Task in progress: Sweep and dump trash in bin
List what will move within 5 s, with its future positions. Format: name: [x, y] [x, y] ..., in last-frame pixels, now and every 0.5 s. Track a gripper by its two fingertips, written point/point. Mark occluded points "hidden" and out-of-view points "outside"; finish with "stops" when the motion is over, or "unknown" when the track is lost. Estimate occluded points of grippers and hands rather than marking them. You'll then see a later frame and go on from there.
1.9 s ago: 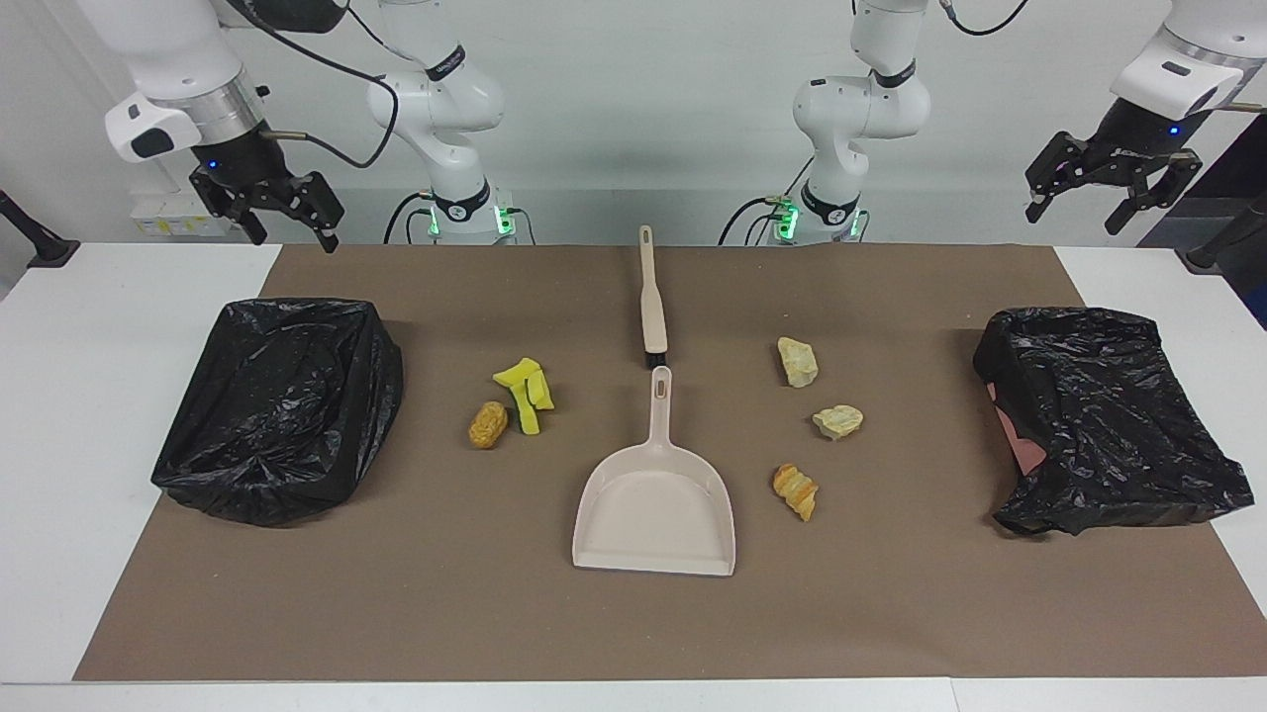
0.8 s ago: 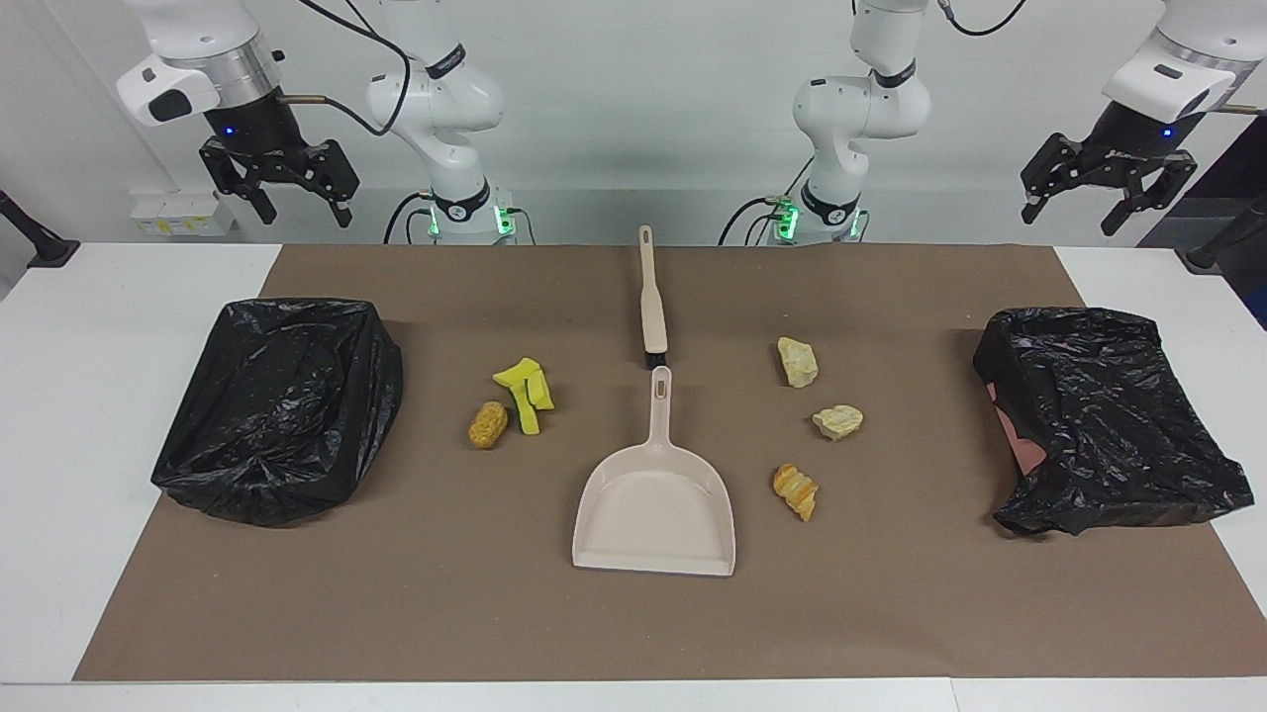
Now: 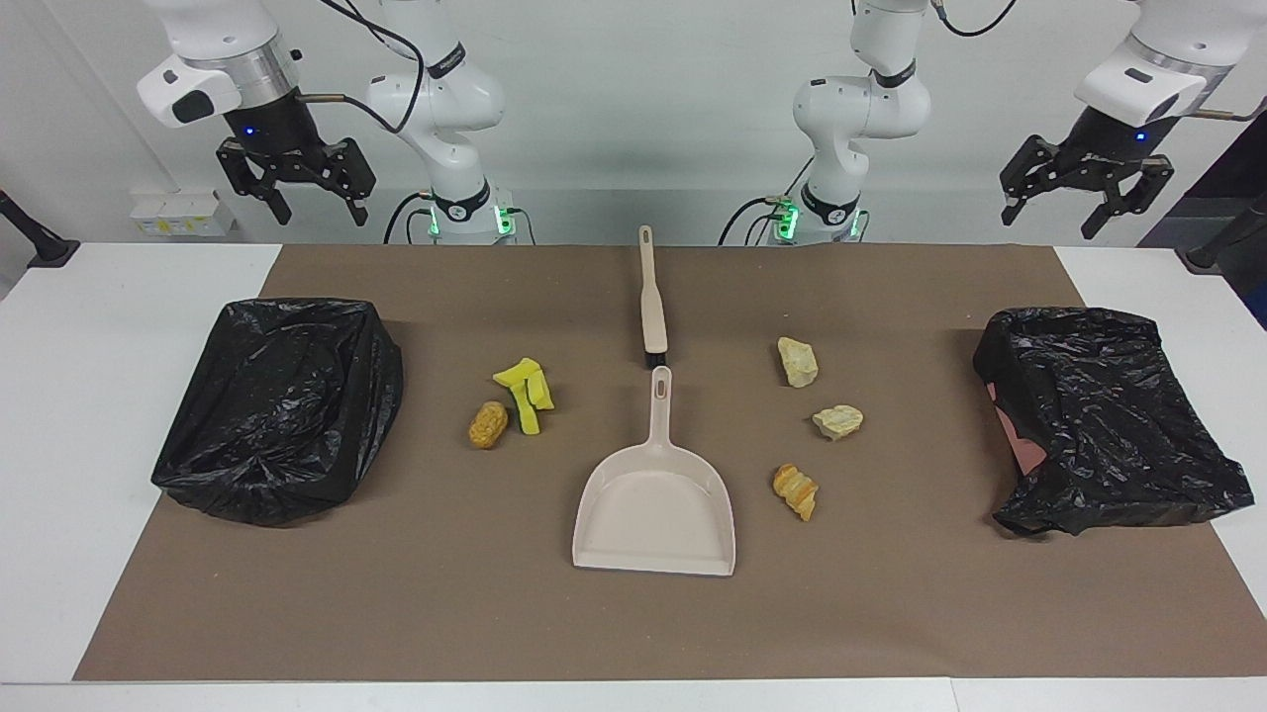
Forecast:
beige hand brush: [651, 303] [651, 303] [651, 303] [651, 303] [651, 303] [651, 303] [651, 304] [654, 305] [657, 305] [752, 377] [804, 428]
robot's left gripper: [982, 222]/[1057, 236] [863, 239]/[930, 252] [748, 249]/[808, 257] [687, 255]/[741, 261] [635, 277]/[683, 283] [632, 271]/[674, 275] [639, 271]/[666, 273] [649, 271]/[661, 271] [696, 292]/[709, 294] [778, 343]/[793, 346] [821, 384]/[837, 388]
robot's right gripper: [288, 219]/[358, 220] [288, 219]/[359, 220] [292, 219]/[363, 220] [293, 219]/[364, 220] [293, 219]/[364, 220] [293, 220]/[364, 220] [295, 217]/[364, 217] [293, 214]/[362, 215] [323, 227]/[393, 226] [464, 320]/[529, 321] [586, 370]/[644, 373]

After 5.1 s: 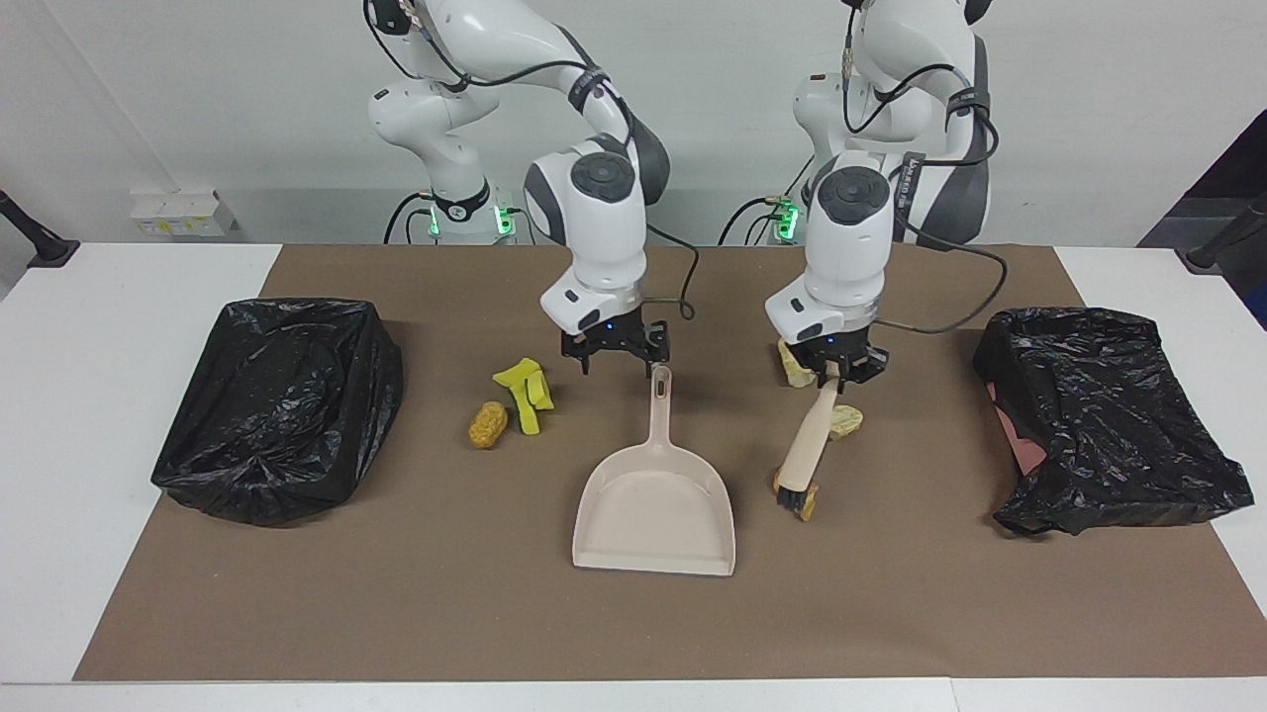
beige hand brush: [810, 435] [847, 482] [843, 493] [831, 469] [802, 414] [801, 376] [870, 379] [900, 362] [842, 368] [755, 357] [710, 351]
beige dustpan: [655, 496] [655, 496] [655, 496] [663, 499] [676, 486] [653, 439] [620, 393] [632, 372] [641, 381] stops
small croissant: [794, 490] [794, 490] [794, 489] [776, 463] [733, 419] [715, 398] [715, 398] [715, 398] [715, 398] [703, 397] [658, 394]
pale bread wedge: [796, 362] [796, 362] [796, 362] [796, 362] [796, 362] [796, 362] [796, 362] [796, 362] [796, 362] [733, 354] [686, 344]
pale ridged bread piece: [837, 421] [837, 421] [837, 421] [837, 421] [837, 421] [837, 421] [837, 421] [837, 421] [815, 423] [769, 437] [772, 430]
robot's left gripper: [834, 389]/[850, 393] [871, 431]/[886, 437] [878, 453]/[893, 461] [868, 440]/[879, 450] [833, 389]/[840, 400] [831, 350]/[839, 360] [892, 333]/[906, 338] [885, 317]/[900, 315] [827, 326]/[841, 325] [745, 322]/[758, 323] [692, 307]/[704, 310]
robot's right gripper: [595, 375]/[652, 378] [624, 390]/[679, 390] [635, 397]/[688, 396] [647, 405]/[666, 405] [641, 404]/[659, 399] [575, 359]/[591, 350] [528, 346]/[536, 331] [546, 351]/[549, 336] [554, 365]/[557, 350] stops

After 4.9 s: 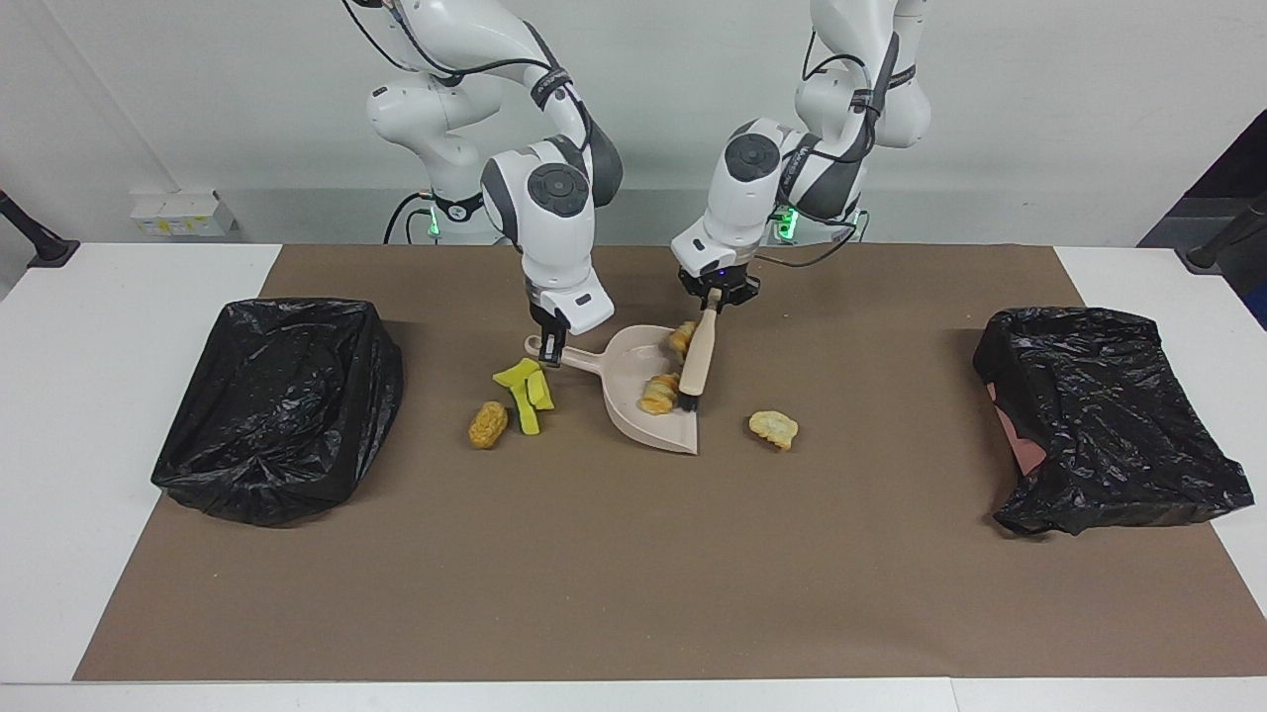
beige hand brush: [701, 346] [733, 364] [790, 400] [781, 400] [714, 373] [703, 366] [721, 346] [704, 309] [665, 274] stops
beige dustpan: [641, 382] [641, 382] [641, 382] [641, 382] [641, 382] [641, 382] [622, 386] [561, 373] [446, 341] [310, 321] [231, 327]
small croissant: [659, 394] [654, 395] [651, 396] [651, 396] [637, 392] [623, 388] [605, 391] [543, 375] [427, 341] [295, 321] [230, 325]
pale bread wedge: [685, 340] [689, 354] [690, 362] [692, 363] [673, 359] [651, 354] [637, 357] [585, 343] [483, 312] [357, 294] [287, 303]
pale ridged bread piece: [772, 429] [772, 431] [772, 431] [737, 416] [682, 398] [661, 395] [647, 402] [587, 390] [469, 358] [334, 342] [275, 344]
robot's left gripper: [701, 308]/[714, 312] [698, 307]/[712, 310] [798, 358]/[813, 359] [798, 366]/[812, 367] [690, 310]/[703, 312] [688, 326]/[702, 327] [717, 301]/[730, 300] [689, 272]/[703, 270] [646, 242]/[658, 241] [643, 238]/[655, 237] [637, 262]/[675, 260]
robot's right gripper: [554, 365]/[557, 350] [554, 365]/[557, 350] [554, 365]/[557, 350] [554, 365]/[557, 350] [553, 365]/[557, 350] [553, 365]/[556, 350] [547, 368]/[551, 352] [475, 340]/[484, 324] [329, 296]/[341, 280] [189, 272]/[204, 257] [95, 267]/[110, 253]

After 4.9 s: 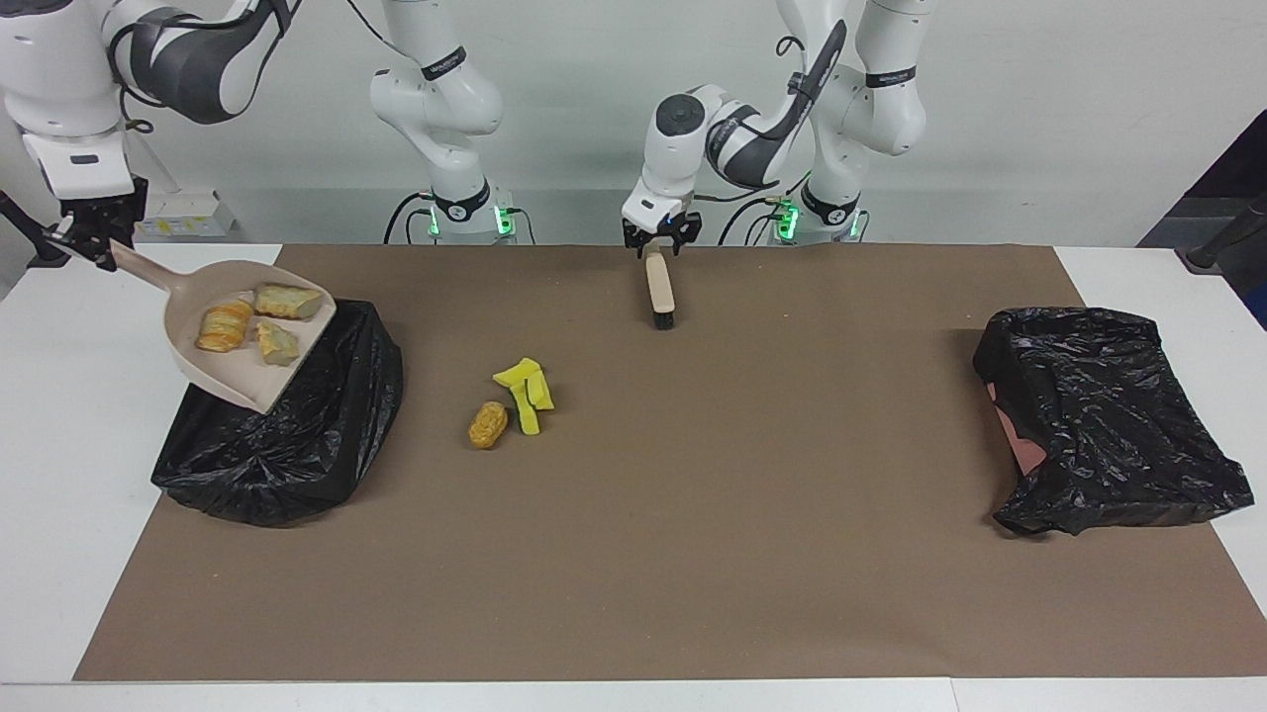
beige dustpan: [234, 326] [209, 328] [185, 330] [240, 307] [383, 324] [514, 372] [612, 430] [683, 476] [682, 492] stops
small croissant: [224, 322] [269, 342] [315, 361] stops
pale bread wedge: [287, 301] [289, 317] [291, 334] [297, 338] hidden [297, 338] stops
robot's left gripper: [637, 257]/[670, 254] [684, 303]/[737, 305] [812, 300]/[880, 306] [929, 225]/[1009, 229] [974, 202]/[1055, 206] [991, 185]/[1072, 191] [986, 180]/[1066, 185] [980, 168]/[1056, 173] [997, 172]/[1074, 175] stops
robot's right gripper: [105, 266]/[121, 252] [62, 279]/[75, 263] [57, 282]/[65, 264] [99, 227]/[108, 210] [271, 245]/[285, 232] [436, 281]/[454, 272] [571, 339]/[590, 334] [665, 382]/[684, 380] [666, 399]/[685, 397] [655, 393]/[694, 391] [639, 308]/[694, 304]

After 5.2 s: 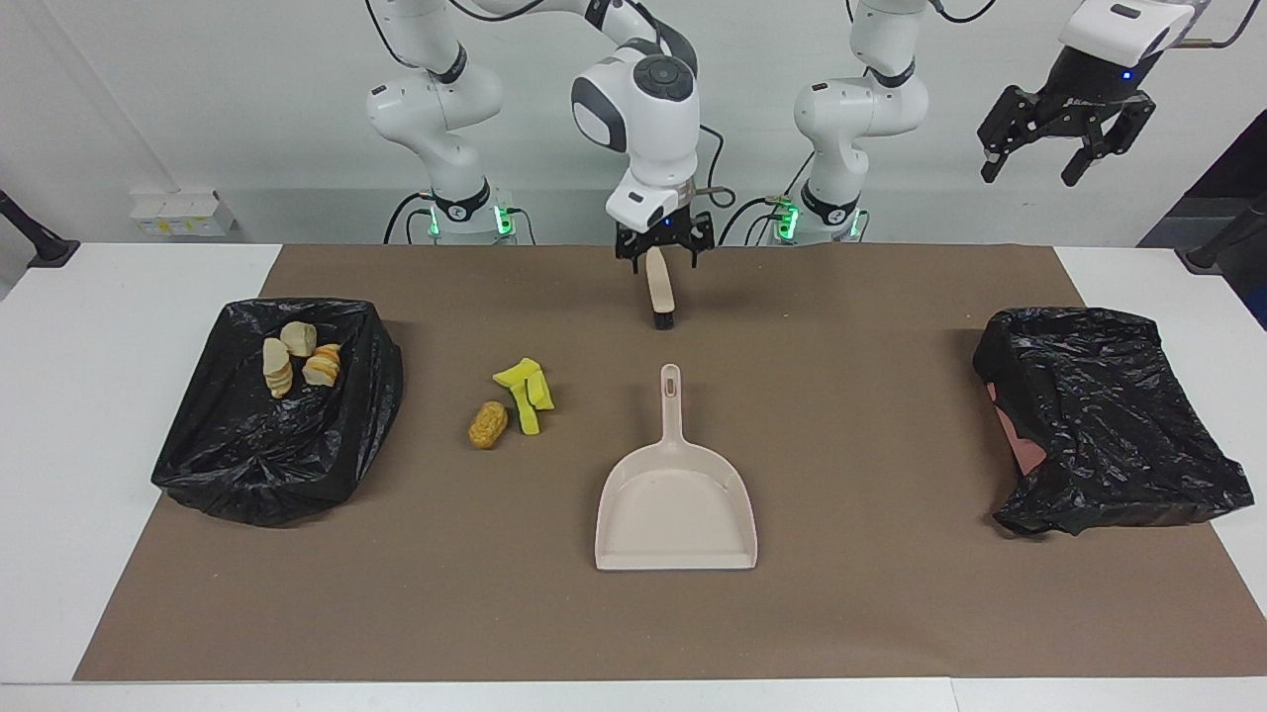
beige hand brush: [657, 269] [657, 269] [657, 269] [657, 269] [656, 269] [630, 275] [558, 292] [486, 321] [438, 347] [465, 360] [550, 349]
beige dustpan: [675, 494] [675, 494] [675, 494] [675, 494] [675, 494] [683, 494] [680, 479] [687, 429] [679, 406] [675, 393] [678, 386]
yellow sponge piece: [538, 390] [538, 390] [538, 390] [538, 390] [538, 390] [538, 390] [538, 390] [538, 390] [538, 390] [541, 389] [599, 375]
yellow sponge piece: [525, 409] [525, 409] [525, 409] [525, 409] [525, 409] [525, 409] [525, 409] [525, 409] [525, 409] [527, 410] [583, 413]
robot's left gripper: [993, 176]/[1068, 179] [900, 255]/[974, 264] [735, 352]/[798, 361] [671, 396]/[728, 400] [651, 417]/[703, 417] [668, 422]/[686, 422] [690, 402]/[708, 406] [731, 365]/[745, 375] [736, 357]/[746, 369] [738, 351]/[747, 364] [740, 345]/[748, 358]
robot's right gripper: [638, 275]/[691, 269] [628, 225]/[674, 218] [628, 234]/[671, 227] [635, 229]/[666, 224] [645, 230]/[657, 228] [621, 233]/[634, 232] [551, 245]/[566, 245] [473, 271]/[488, 271] [420, 296]/[435, 295] [447, 307]/[462, 305] [536, 300]/[549, 296]

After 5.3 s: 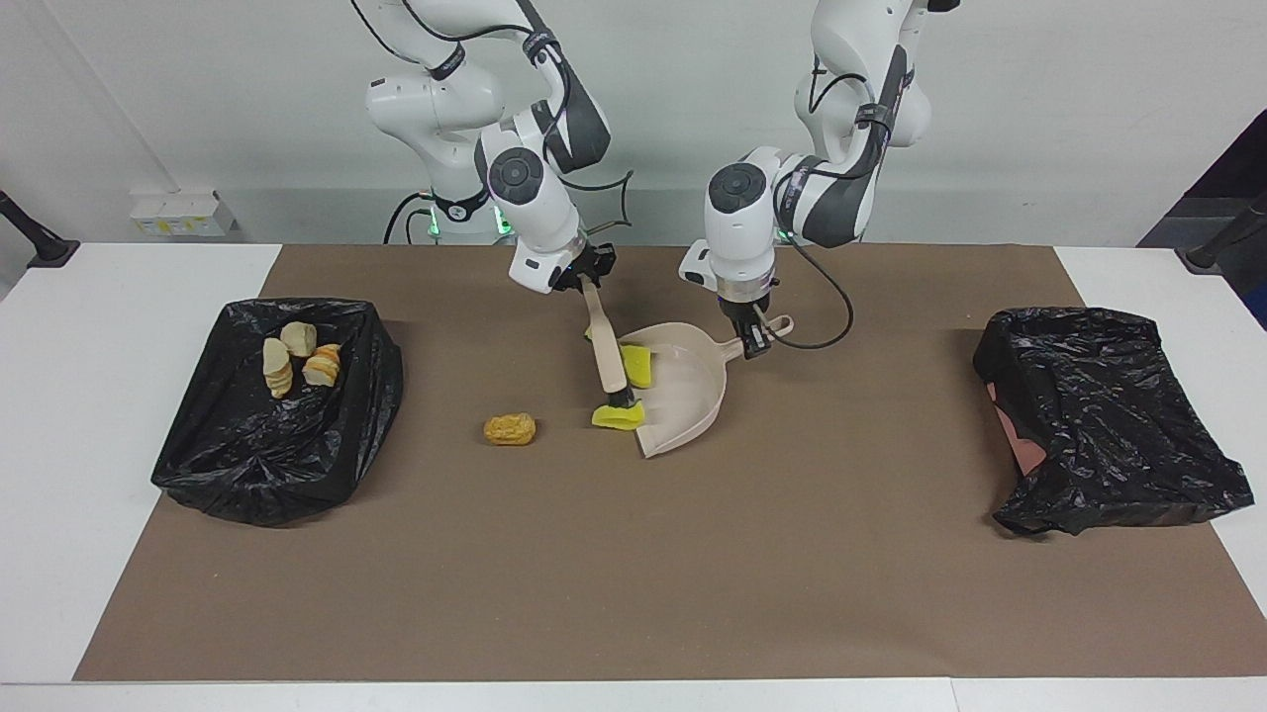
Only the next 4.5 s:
beige hand brush: [604, 342] [579, 337] [506, 378] [513, 401] [595, 370] [618, 348] [600, 317] [633, 287] [646, 292] [649, 298]
beige dustpan: [679, 382] [679, 382] [679, 382] [681, 382] [684, 384] [695, 387] [731, 392] [849, 365] [1008, 349] [1139, 343]
brown potato: [509, 429] [509, 429] [504, 430] [548, 424] [641, 413] [685, 415] [720, 421] [835, 394] [1004, 375] [1140, 371]
yellow sponge wedge: hidden hidden [608, 360] [608, 362] [623, 361] [659, 357] [691, 364] [804, 332] [953, 315] [1073, 312]
yellow sponge piece: [636, 366] [641, 364] [641, 364] [643, 362] [657, 359] [689, 358] [726, 363] [841, 336] [994, 319] [1118, 312]
yellow sponge piece: [618, 415] [633, 405] [628, 396] [635, 393] [664, 387] [709, 384] [747, 391] [864, 367] [1027, 347] [1160, 339]
robot's left gripper: [742, 344]/[749, 358] [744, 346]/[751, 359] [744, 347]/[751, 360] [744, 347]/[751, 361] [747, 349]/[754, 362] [755, 352]/[762, 365] [792, 363]/[799, 377] [929, 345]/[936, 361] [1098, 323]/[1108, 339] [1249, 303]/[1265, 318]
robot's right gripper: [583, 290]/[595, 285] [555, 272]/[569, 267] [466, 327]/[482, 325] [468, 352]/[483, 348] [580, 320]/[593, 315] [599, 300]/[612, 296] [580, 266]/[595, 265] [628, 234]/[641, 233] [641, 252]/[654, 252] [633, 253]/[673, 251]

